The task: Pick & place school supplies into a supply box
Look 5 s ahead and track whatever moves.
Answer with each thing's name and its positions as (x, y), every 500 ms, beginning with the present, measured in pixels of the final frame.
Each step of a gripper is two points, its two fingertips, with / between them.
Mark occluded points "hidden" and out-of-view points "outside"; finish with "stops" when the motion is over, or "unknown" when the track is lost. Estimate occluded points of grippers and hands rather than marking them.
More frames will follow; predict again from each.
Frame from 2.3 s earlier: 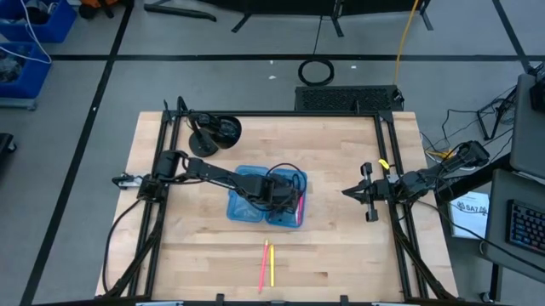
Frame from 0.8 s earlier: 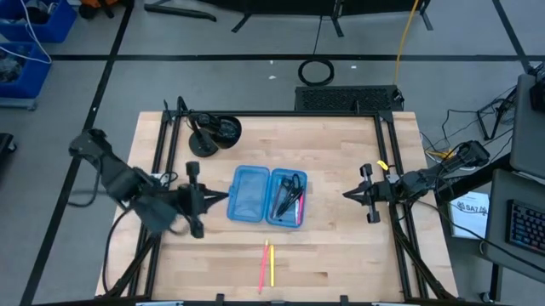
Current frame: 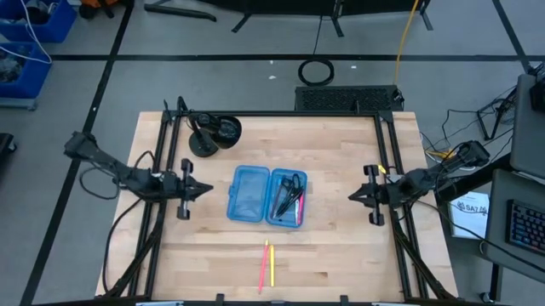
robot's left gripper: (213, 187)/(213, 187) (215, 190)/(215, 190) (214, 175)/(214, 176) (217, 174)/(217, 176) (218, 178)/(218, 181) stops
robot's right gripper: (348, 199)/(348, 199) (345, 184)/(345, 184) (323, 189)/(323, 189) (286, 233)/(286, 233) (256, 248)/(256, 248) (264, 267)/(269, 263) (272, 265)/(279, 261) (272, 266)/(279, 263) (270, 260)/(276, 256) (269, 261)/(271, 254) (277, 220)/(277, 218)

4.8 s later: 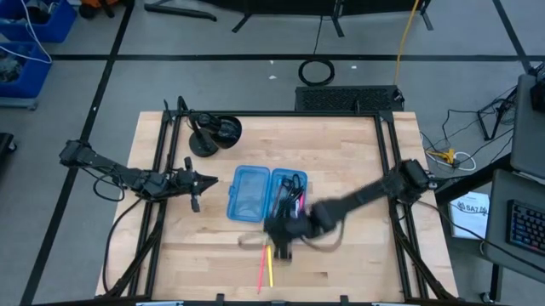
robot's right gripper: (269, 237)/(270, 232) (277, 222)/(276, 222) (270, 245)/(270, 245) (264, 276)/(264, 276) (265, 278)/(265, 278) (269, 271)/(269, 271) (274, 264)/(274, 264) (269, 263)/(269, 263) (263, 263)/(263, 263) (273, 253)/(273, 253) (281, 259)/(281, 259)

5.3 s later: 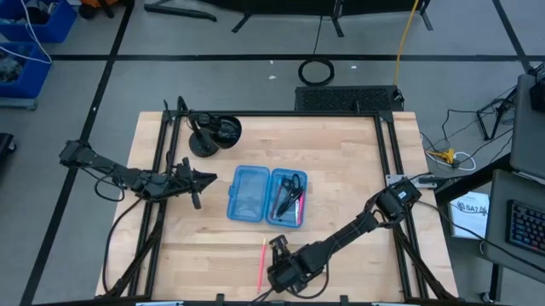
yellow marker: hidden (284, 269) hidden hidden hidden (289, 266) (289, 266) (289, 266) (291, 264) stops
robot's right gripper: (287, 263)/(287, 263) (293, 259)/(293, 259) (285, 263)/(285, 263) (257, 286)/(257, 286) (287, 275)/(290, 272) (278, 273)/(287, 265) (289, 267)/(296, 260) (313, 261)/(318, 253) (318, 257)/(321, 250) (316, 249)/(317, 241) (318, 256)/(319, 246)

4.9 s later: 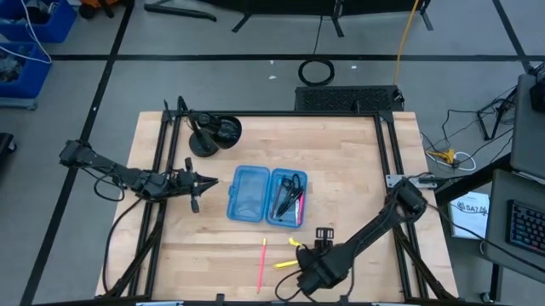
yellow marker: (294, 262) hidden hidden hidden hidden (296, 260) (295, 250) (287, 228) (282, 217) (281, 212) (281, 198)
robot's right gripper: (321, 257)/(321, 247) (293, 256)/(293, 246) (291, 268)/(289, 258) (295, 267)/(294, 258) (299, 261)/(298, 255) (297, 262)/(297, 261) (294, 256)/(294, 255) (284, 229)/(285, 228) (282, 218)/(283, 217) (278, 212)/(279, 211) (280, 197)/(281, 196)

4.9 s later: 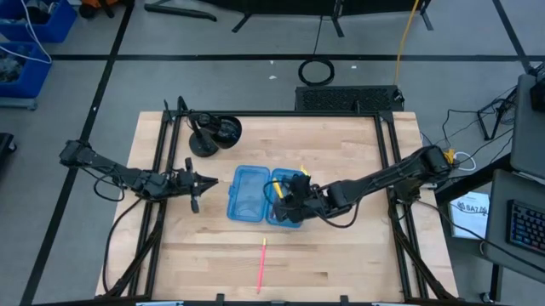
robot's left gripper: (218, 180)/(219, 182) (218, 181)/(219, 183) (218, 180)/(219, 182) (218, 180)/(219, 182) (218, 180)/(219, 182) (218, 180)/(219, 182) (218, 181)/(219, 183) (219, 183)/(219, 185) (218, 181)/(219, 183) (222, 195)/(221, 197) (245, 234)/(245, 234)
robot's right gripper: (281, 198)/(281, 197) (276, 191)/(277, 191) (276, 190)/(276, 190) (281, 186)/(282, 186) (280, 187)/(283, 188) (268, 186)/(271, 186) (272, 200)/(272, 197) (310, 198)/(310, 198) (331, 183)/(331, 183) stops

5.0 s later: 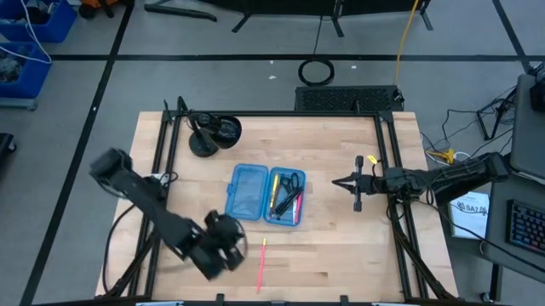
pink pencil: (261, 266) (261, 266) (261, 266) (261, 266) (258, 266) (257, 266) (256, 265) (272, 245) (273, 195) stops
robot's left gripper: (245, 234)/(245, 234) (258, 255)/(260, 257) (263, 240)/(273, 245) (263, 238)/(272, 242) (262, 242)/(270, 246) (261, 244)/(267, 249) (264, 248)/(265, 248) (283, 233)/(284, 234) (283, 173)/(284, 174) (280, 173)/(281, 173) (276, 173)/(277, 173)

